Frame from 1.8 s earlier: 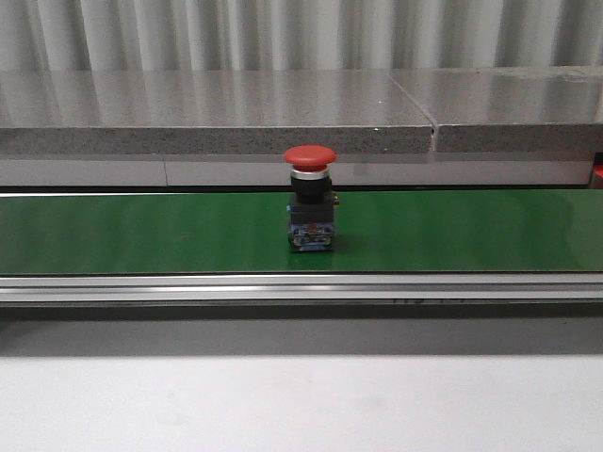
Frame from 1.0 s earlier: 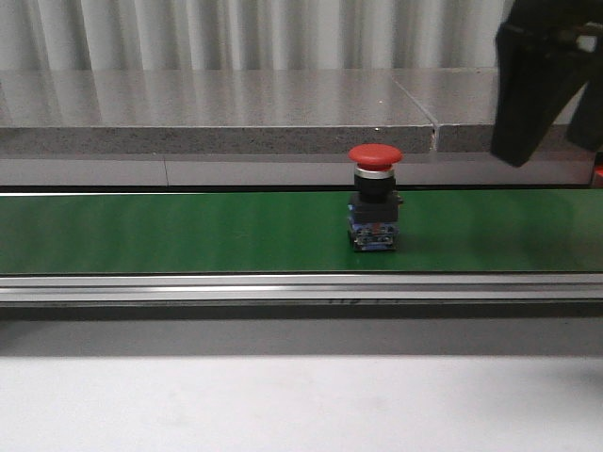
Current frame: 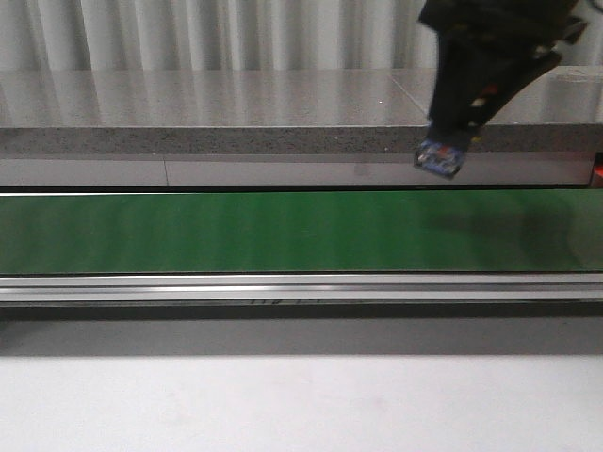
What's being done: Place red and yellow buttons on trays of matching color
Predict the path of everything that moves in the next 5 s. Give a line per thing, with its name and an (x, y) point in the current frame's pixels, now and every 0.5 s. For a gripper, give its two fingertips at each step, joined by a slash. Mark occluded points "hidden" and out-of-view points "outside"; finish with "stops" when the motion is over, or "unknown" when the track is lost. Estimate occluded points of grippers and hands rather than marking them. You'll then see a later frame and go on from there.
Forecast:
robot's right gripper: (434, 128)/(461, 125) outside outside outside outside outside outside outside outside stops

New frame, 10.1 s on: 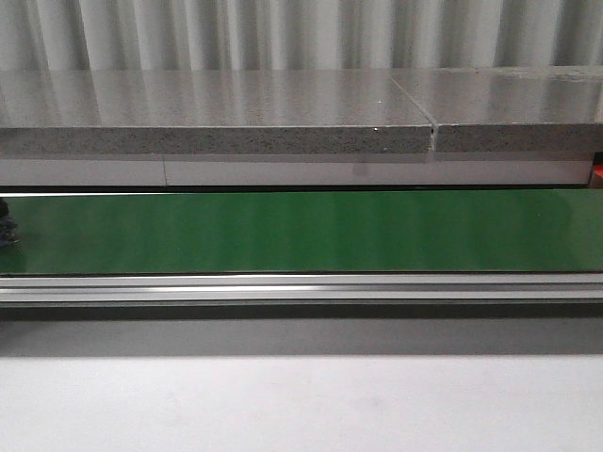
yellow mushroom push button: (0, 207) (15, 201) (50, 200) (84, 200) (119, 199) (154, 199) (187, 199) (225, 199) (260, 198) (295, 198) (328, 198)
red mushroom push button: hidden hidden hidden hidden hidden hidden hidden (0, 205) (17, 198) (35, 191) (67, 191)
robot's right gripper: outside outside outside outside outside outside outside outside outside outside/(594, 10) (390, 92)/(452, 98)

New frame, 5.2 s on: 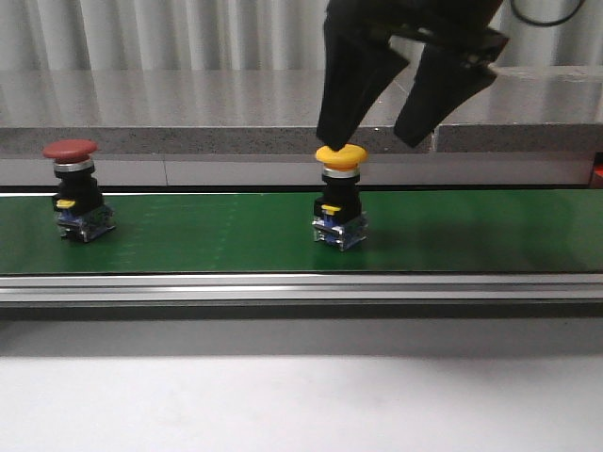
yellow mushroom push button: (341, 198) (373, 194) (429, 115) hidden hidden hidden hidden hidden hidden hidden hidden
red mushroom push button: (79, 191) (112, 190) (146, 190) (179, 190) (213, 189) (248, 189) (281, 189) (313, 188) (348, 188) (382, 187) (416, 187)
robot's right gripper: (341, 138)/(400, 137) (348, 186)/(375, 180) (398, 103)/(432, 105) outside outside outside outside outside outside outside outside

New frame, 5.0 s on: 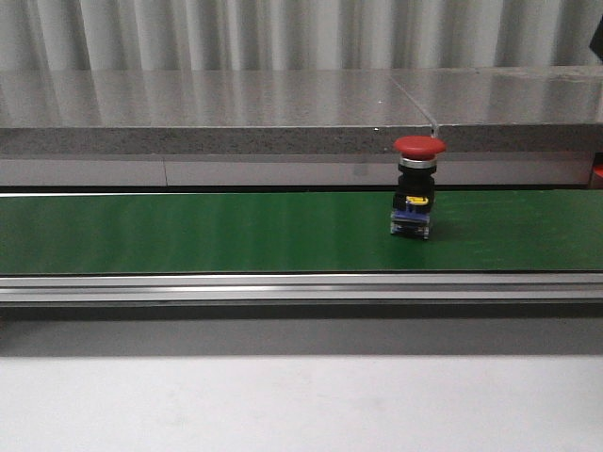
red mushroom push button: (416, 187) (451, 186) (477, 188) (541, 132) hidden hidden hidden hidden hidden hidden hidden
robot's right gripper: outside (492, 160)/(551, 151) (452, 193)/(481, 184) (510, 138)/(540, 131) outside outside outside outside outside outside outside

